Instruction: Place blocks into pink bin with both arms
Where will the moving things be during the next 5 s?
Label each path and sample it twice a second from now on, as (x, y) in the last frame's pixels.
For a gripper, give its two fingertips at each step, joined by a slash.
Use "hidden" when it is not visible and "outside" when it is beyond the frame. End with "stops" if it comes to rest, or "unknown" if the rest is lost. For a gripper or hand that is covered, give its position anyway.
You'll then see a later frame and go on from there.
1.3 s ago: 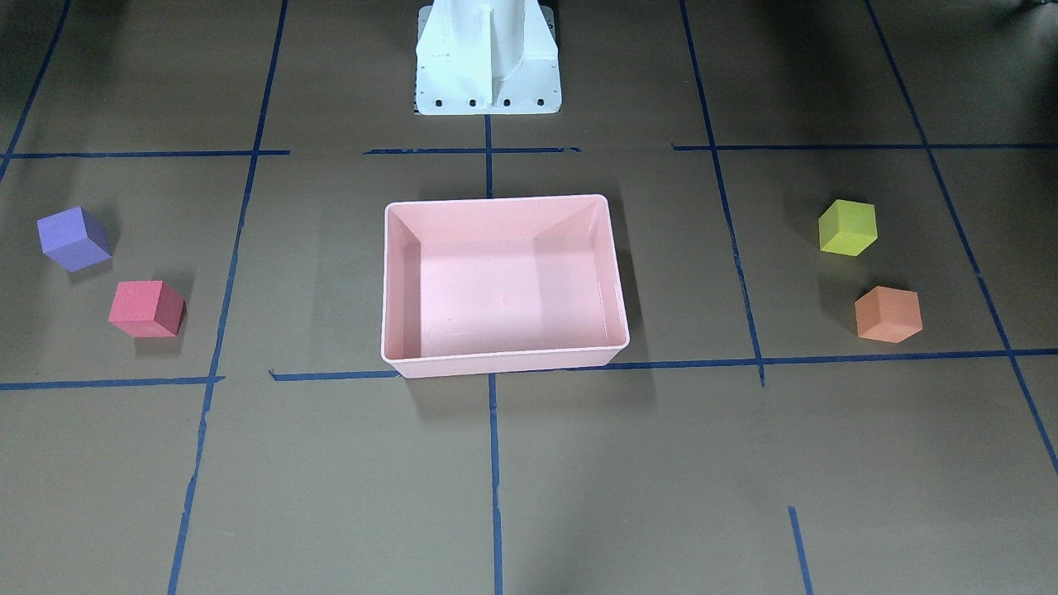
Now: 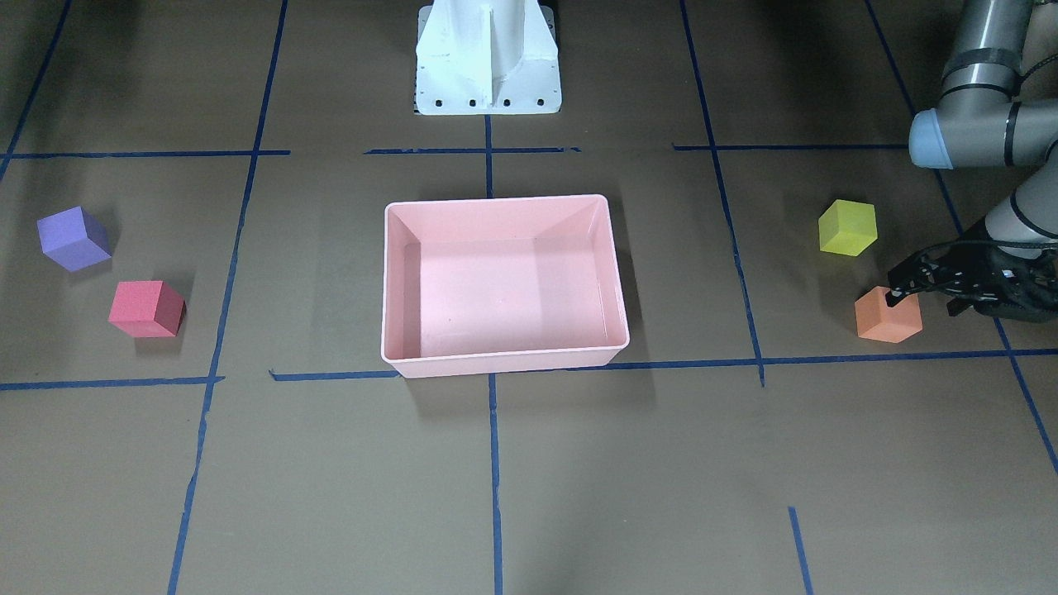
orange block: (888, 314) (888, 314) (863, 329) (838, 344) (686, 309) (546, 289) (524, 286) (502, 282) (488, 279) stops
robot's left gripper: (952, 311)/(893, 303) (930, 312)/(874, 304) (901, 318)/(863, 311) (859, 339)/(819, 335) (713, 312)/(672, 315) (587, 261)/(528, 268) (609, 243)/(544, 245) (630, 247)/(566, 245) stops
robot's right gripper: outside outside outside outside outside outside outside (106, 291)/(36, 301) (145, 299)/(77, 306) (166, 299)/(101, 305) (174, 300)/(111, 306)

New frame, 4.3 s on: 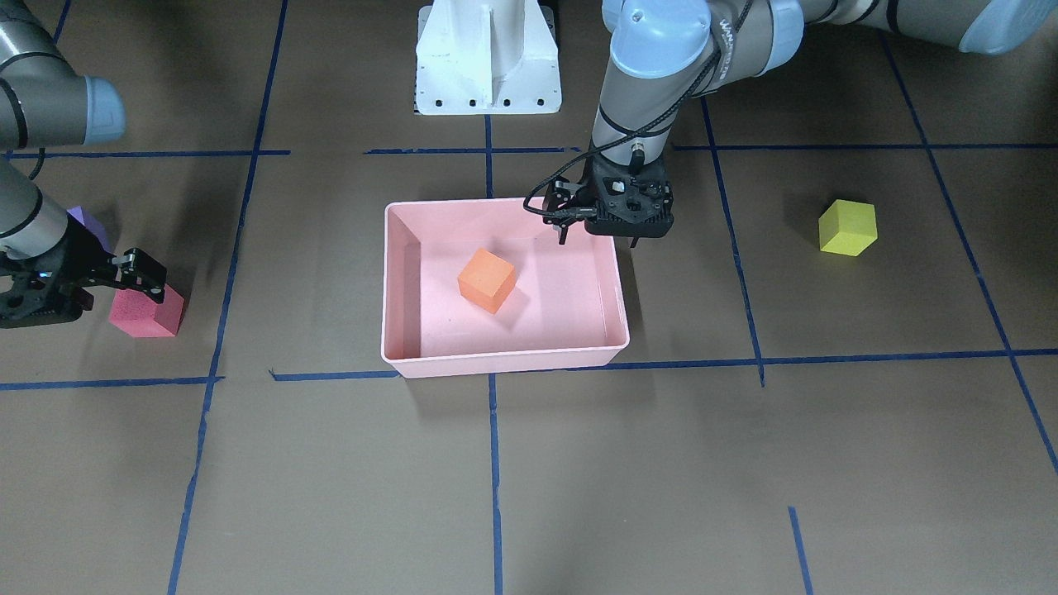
red block: (145, 309) (145, 309) (206, 292) (297, 267) (381, 268) (431, 312) (435, 336) stops
yellow block: (846, 226) (846, 226) (846, 226) (846, 226) (846, 226) (846, 226) (846, 226) (846, 226) (845, 228) (844, 229) (782, 227)
robot's left gripper: (628, 248)/(564, 245) (627, 248)/(563, 245) (632, 249)/(568, 246) (739, 256)/(672, 243) (834, 257)/(766, 238) (882, 238)/(817, 220) (932, 220)/(873, 209) (930, 238)/(875, 232) (887, 234)/(835, 227) (865, 237)/(815, 230) (828, 237)/(797, 233)
robot's right gripper: (162, 298)/(96, 305) (170, 300)/(106, 306) (187, 303)/(144, 309) (275, 281)/(229, 286) (420, 241)/(372, 242) (460, 243)/(392, 243) (399, 258)/(327, 263) (337, 253)/(262, 262) (328, 254)/(254, 262) (322, 255)/(248, 263) (310, 256)/(236, 265)

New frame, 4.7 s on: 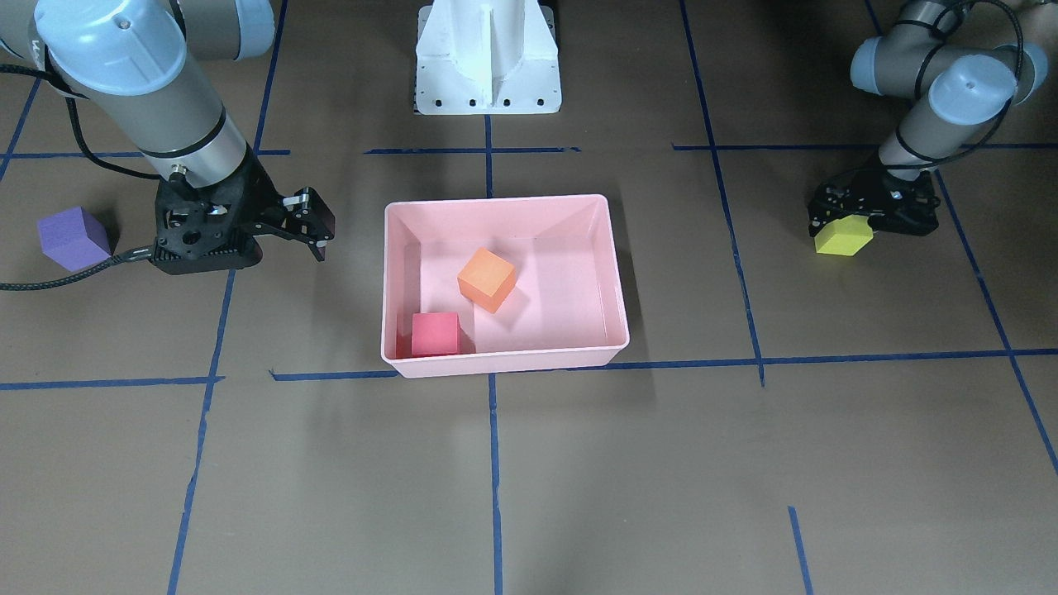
yellow block: (843, 230) (751, 226) (660, 222) (592, 228) (572, 252) (565, 259) stops
purple block: (74, 238) (74, 238) (74, 238) (74, 238) (74, 238) (74, 238) (74, 238) (74, 238) (69, 241) (95, 252) (121, 263)
robot's left gripper: (856, 241)/(810, 235) (812, 232)/(779, 229) (682, 224)/(642, 223) (616, 228)/(555, 227) (622, 229)/(555, 226) (621, 232)/(555, 228) (631, 241)/(566, 236) (634, 243)/(570, 238) (659, 254)/(594, 248) (827, 302)/(753, 290) outside/(991, 270)
robot's right gripper: (319, 255)/(246, 263) (294, 258)/(219, 268) (181, 257)/(103, 273) (88, 235)/(9, 252) (52, 217)/outside (56, 231)/outside (87, 233)/(24, 252) (94, 235)/(32, 253) (94, 239)/(50, 252) (106, 242)/(66, 254) (163, 263)/(120, 274)

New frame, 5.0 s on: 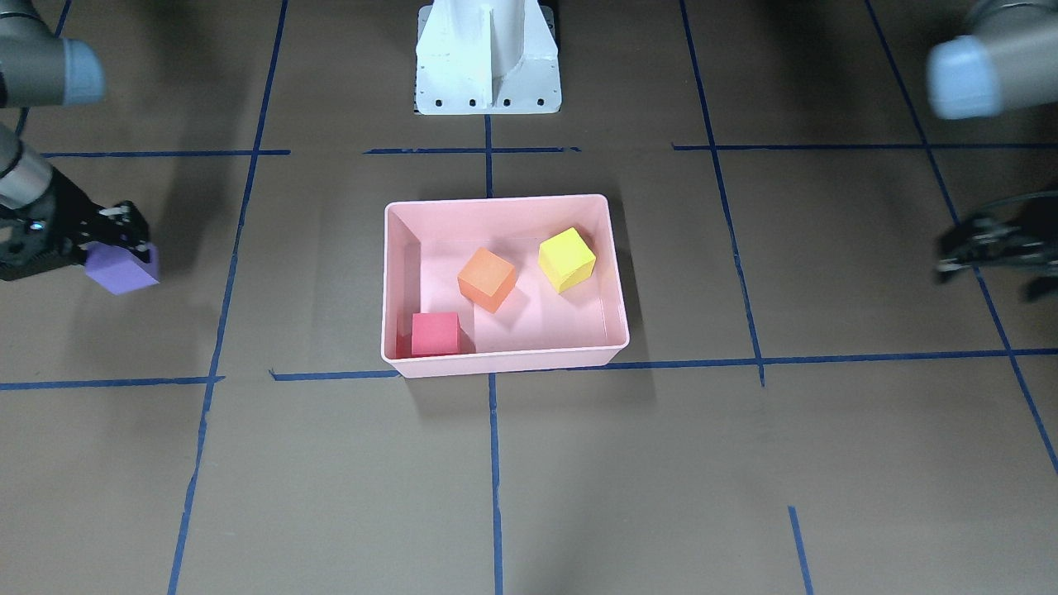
purple block: (121, 263) (233, 285) (345, 306) (420, 321) stops
robot's left gripper: outside/(991, 270) outside outside outside outside outside outside outside outside stops
robot's right gripper: (163, 263)/(120, 274) (271, 248)/(223, 253) (384, 224)/(334, 225) (416, 223)/(343, 225) (365, 242)/(288, 244) (171, 276)/(84, 290) outside outside outside stops

